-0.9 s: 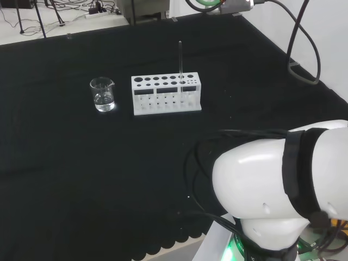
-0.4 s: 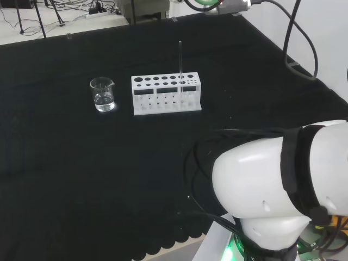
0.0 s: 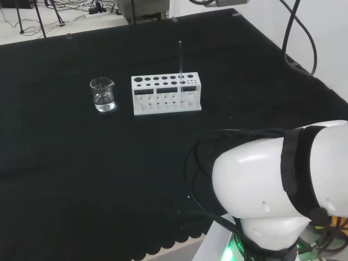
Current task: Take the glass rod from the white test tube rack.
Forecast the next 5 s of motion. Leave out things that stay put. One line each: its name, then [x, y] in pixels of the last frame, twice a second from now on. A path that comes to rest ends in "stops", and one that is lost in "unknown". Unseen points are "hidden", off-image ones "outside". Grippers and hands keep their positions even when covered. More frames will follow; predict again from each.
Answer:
robot's hand: outside outside outside outside outside [177, 8] [184, 21] [186, 42] [183, 54] [178, 53] [182, 54]

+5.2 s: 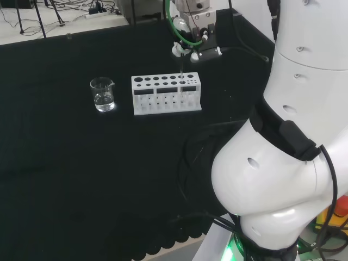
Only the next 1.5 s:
clear glass rod: [182, 72] [184, 66] [179, 47] [173, 27]
robot's hand: [184, 55] [185, 48] [182, 24] outside

